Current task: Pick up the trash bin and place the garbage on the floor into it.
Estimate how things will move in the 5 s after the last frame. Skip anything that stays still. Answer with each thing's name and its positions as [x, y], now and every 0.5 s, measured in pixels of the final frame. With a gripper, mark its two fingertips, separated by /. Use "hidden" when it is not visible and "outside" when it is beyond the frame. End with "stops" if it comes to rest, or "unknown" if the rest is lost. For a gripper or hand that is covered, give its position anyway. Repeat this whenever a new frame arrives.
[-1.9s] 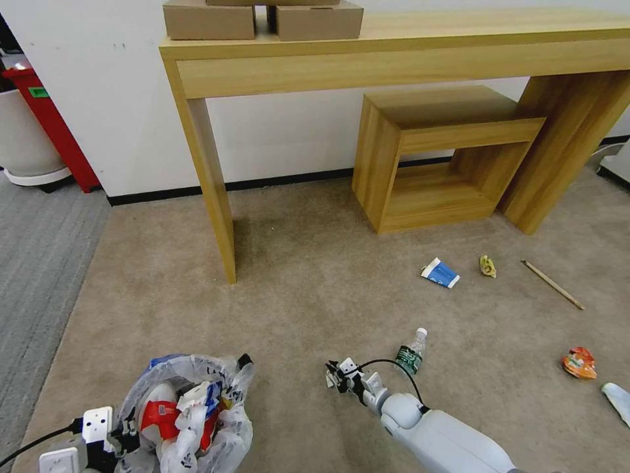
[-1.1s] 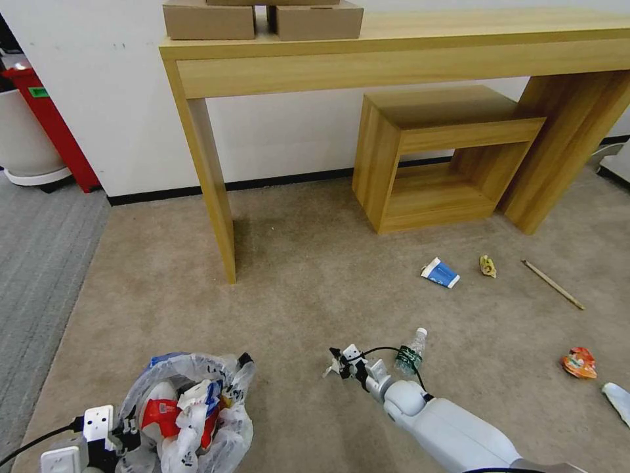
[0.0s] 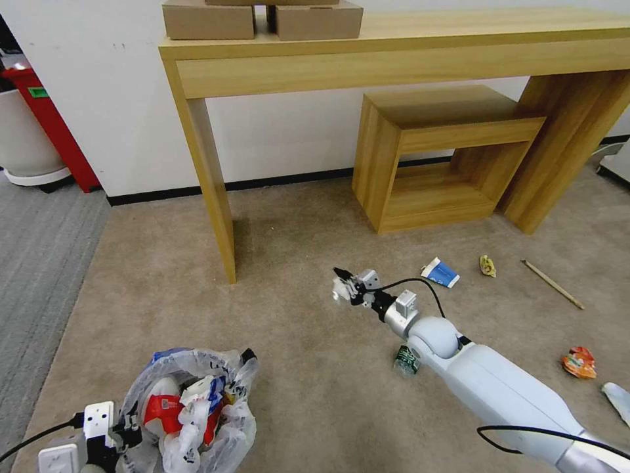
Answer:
trash bin with plastic liner: [188, 416] [186, 408] [183, 401] [179, 404] [176, 407] [177, 409] [188, 405] [199, 400] [205, 396] [212, 401] [215, 405]
crumpled white wrapper: [344, 291] [270, 304] [196, 318] [183, 369] [176, 399] [178, 399] [190, 393] [201, 386] [209, 382] [215, 389] [218, 396]
robot's left gripper: [135, 406]/[136, 406] [135, 397]/[136, 397] [131, 383]/[131, 383] [125, 387]/[125, 387] [120, 392]/[120, 392] [122, 397]/[122, 397] [137, 391]/[137, 391] [148, 378]/[148, 378] [156, 373]/[156, 373] [162, 377]/[162, 377] [165, 382]/[165, 382]
robot's right gripper: [332, 269]/[332, 269] [259, 260]/[259, 260] [174, 294]/[174, 294] [148, 377]/[148, 377] [157, 373]/[152, 387] [177, 295]/[156, 335] [329, 208]/[296, 229] [427, 237]/[389, 247] [503, 270]/[456, 272] [523, 288]/[472, 287] [533, 299]/[480, 295]

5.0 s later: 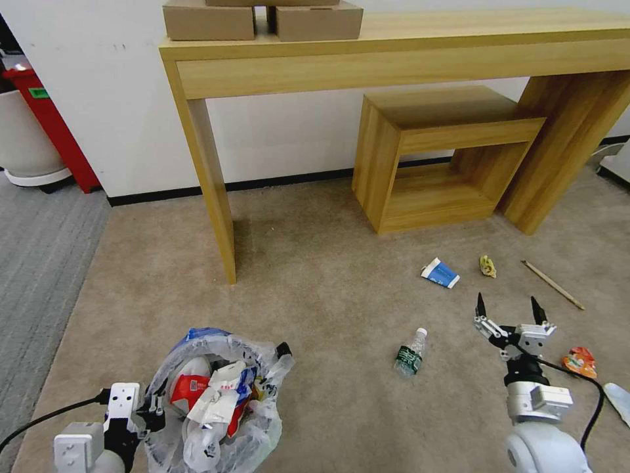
trash bin with plastic liner: [215, 405] [213, 406] [203, 411] [197, 415] [199, 419] [200, 421] [201, 422] [200, 422] [198, 419] [192, 410] [183, 406]
crumpled white wrapper: [218, 396] [217, 398] [207, 403] [201, 407] [203, 412] [204, 414] [204, 415] [204, 416] [201, 413] [194, 402] [187, 398]
plastic bottle with green label: [411, 354] [411, 354] [411, 354] [411, 354] [411, 354] [409, 352] [409, 352] [409, 348] [407, 327] [392, 281] [294, 241]
robot's left gripper: [165, 382]/[165, 382] [163, 385]/[163, 385] [151, 392]/[151, 392] [148, 398]/[148, 398] [149, 404]/[149, 404] [150, 406]/[150, 406] [150, 408]/[150, 408] [151, 407]/[152, 407] [148, 408]/[148, 408] [140, 394]/[140, 394] [132, 387]/[132, 387]
robot's right gripper: [533, 299]/[480, 295] [530, 298]/[483, 290] [480, 321]/[443, 316] [446, 332]/[411, 329] [432, 350]/[399, 345] [435, 352]/[402, 347] [422, 355]/[390, 352] [421, 355]/[391, 352] [413, 338]/[400, 337] [409, 291]/[405, 291] [285, 248]/[283, 254]

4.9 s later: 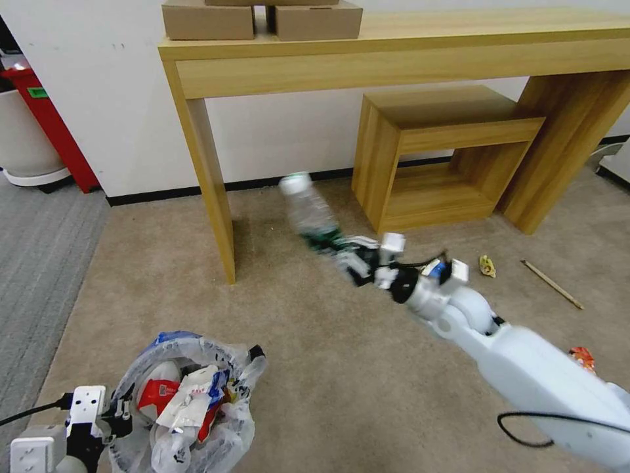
trash bin with plastic liner: [184, 406] [179, 405] [182, 407] [186, 409] [186, 402] [176, 410] [178, 417] [181, 421] [183, 419] [188, 415] [196, 411]
crumpled white wrapper: [188, 398] [183, 395] [179, 402] [176, 409] [174, 403] [163, 413] [172, 421] [178, 425] [180, 423] [186, 420] [193, 415]
plastic bottle with green label: [316, 221] [205, 321] [187, 359] [174, 381] [172, 373] [164, 388] [173, 397] [179, 401] [182, 400] [188, 398] [196, 393]
robot's left gripper: [132, 388]/[132, 388] [126, 386]/[126, 386] [121, 385]/[121, 385] [127, 389]/[127, 389] [121, 391]/[121, 391] [117, 398]/[117, 397] [119, 405]/[119, 405] [123, 405]/[124, 405] [126, 398]/[126, 398] [135, 393]/[135, 393] [146, 387]/[146, 387]
robot's right gripper: [312, 234]/[310, 239] [210, 337]/[209, 344] [186, 381]/[184, 388] [180, 392]/[178, 398] [185, 365]/[178, 387] [187, 336]/[169, 383] [267, 233]/[242, 264] [318, 204]/[292, 232] [406, 211]/[372, 228] [481, 240]/[439, 247] [529, 256]/[479, 258]

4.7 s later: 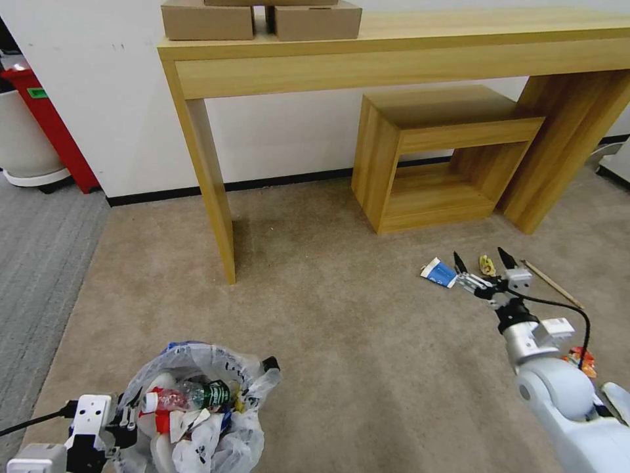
trash bin with plastic liner: [191, 414] [199, 408] [207, 403] [207, 404] [207, 402] [207, 404] [206, 406] [207, 406] stops
crumpled white wrapper: [189, 419] [196, 412] [203, 406] [204, 408] [204, 406] [204, 407] [203, 410] [205, 409] stops
plastic bottle with green label: [192, 397] [199, 390] [206, 382] [207, 384] [207, 382] [208, 385] [207, 387] [208, 387] stops
robot's left gripper: [140, 390]/[140, 390] [149, 382]/[150, 382] [155, 373]/[156, 373] [157, 374]/[157, 374] [159, 371]/[159, 371] [159, 373]/[159, 373] [159, 374]/[159, 374] [160, 378]/[161, 378] stops
robot's right gripper: [504, 251]/[459, 255] [550, 258]/[497, 255] [574, 274]/[518, 267] [573, 282]/[517, 273] [576, 284]/[519, 275] [576, 286]/[519, 277] [576, 289]/[519, 279] [583, 286]/[524, 276] [578, 277]/[519, 267] [573, 277]/[515, 269] [567, 278]/[510, 270]

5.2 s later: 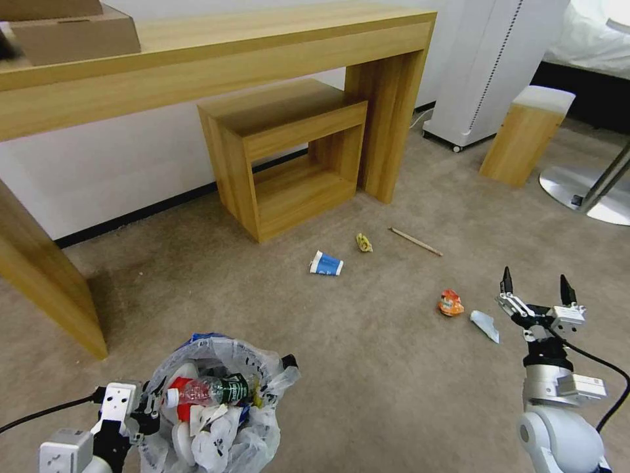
plastic bottle with green label: [211, 392] [210, 395] [209, 398] [208, 401] [214, 400] [221, 394] [221, 388] [220, 383] [211, 382] stops
robot's left gripper: [163, 379]/[163, 379] [161, 379]/[162, 379] [161, 385]/[162, 385] [161, 390]/[161, 390] [161, 391]/[161, 391] [167, 379]/[168, 379] [178, 371]/[178, 371] [174, 368]/[174, 368] [160, 370]/[160, 370] stops
robot's right gripper: [564, 277]/[508, 269] [555, 277]/[500, 269] [553, 275]/[498, 267] [549, 273]/[494, 267] [544, 270]/[491, 265] [536, 276]/[484, 271] [566, 285]/[507, 277] [560, 288]/[502, 280] [545, 280]/[490, 274] [540, 278]/[486, 273] [540, 276]/[485, 271]

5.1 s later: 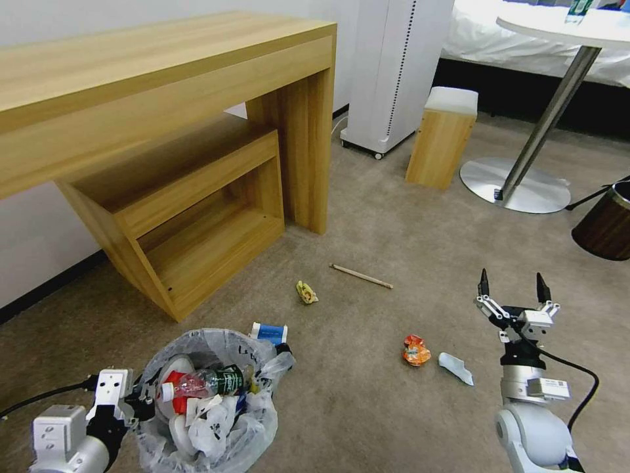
trash bin with plastic liner: [208, 401] [205, 403] [201, 396] [199, 394] [199, 392] [196, 391] stops
crumpled white wrapper: [204, 405] [202, 407] [197, 398] [195, 395] [195, 393] [193, 392] stops
plastic bottle with green label: [207, 383] [205, 385] [201, 375] [200, 372] [199, 370] stops
robot's left gripper: [158, 373]/[158, 373] [156, 374]/[156, 374] [154, 367]/[155, 367] [150, 359]/[150, 359] stops
robot's right gripper: [540, 276]/[485, 271] [535, 278]/[481, 274] [534, 277]/[481, 273] [533, 279]/[479, 275] [522, 279]/[470, 276] [518, 280]/[467, 278] [522, 283]/[470, 279] [536, 284]/[481, 279] [539, 280]/[483, 274] [538, 272]/[482, 270] [556, 241]/[495, 239]

